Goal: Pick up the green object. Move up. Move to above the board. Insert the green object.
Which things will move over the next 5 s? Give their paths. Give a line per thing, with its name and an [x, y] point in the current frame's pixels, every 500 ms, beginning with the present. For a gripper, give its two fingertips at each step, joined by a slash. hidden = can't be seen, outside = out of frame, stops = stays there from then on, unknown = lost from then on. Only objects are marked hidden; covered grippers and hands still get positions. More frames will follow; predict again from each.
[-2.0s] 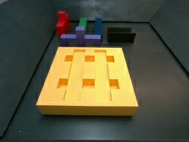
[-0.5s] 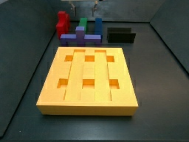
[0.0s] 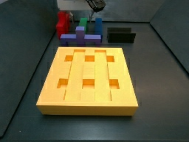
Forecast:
green rectangular bar: [82, 29] [82, 29] [82, 29] [82, 29] [82, 29] [81, 29] [81, 29] [80, 21] [79, 7] hidden hidden
robot gripper: [73, 23]/[90, 23] [73, 24]/[90, 24] [74, 26]/[90, 26] [75, 27]/[89, 27] [77, 27]/[86, 27] [76, 27]/[85, 27] [76, 26]/[85, 26] [76, 18]/[85, 18] [74, 4]/[84, 4] outside outside

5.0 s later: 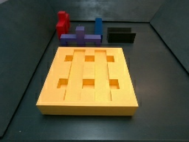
green rectangular bar: hidden hidden hidden hidden [89, 23] [88, 50] [81, 61] [77, 63] [75, 66] [74, 68] [74, 68]
robot gripper: outside outside outside outside [78, 16]/[100, 16] [79, 44]/[97, 44] [73, 56]/[90, 56] [70, 58]/[86, 58] [68, 61]/[84, 61] [67, 62]/[83, 62] [67, 63]/[83, 63]

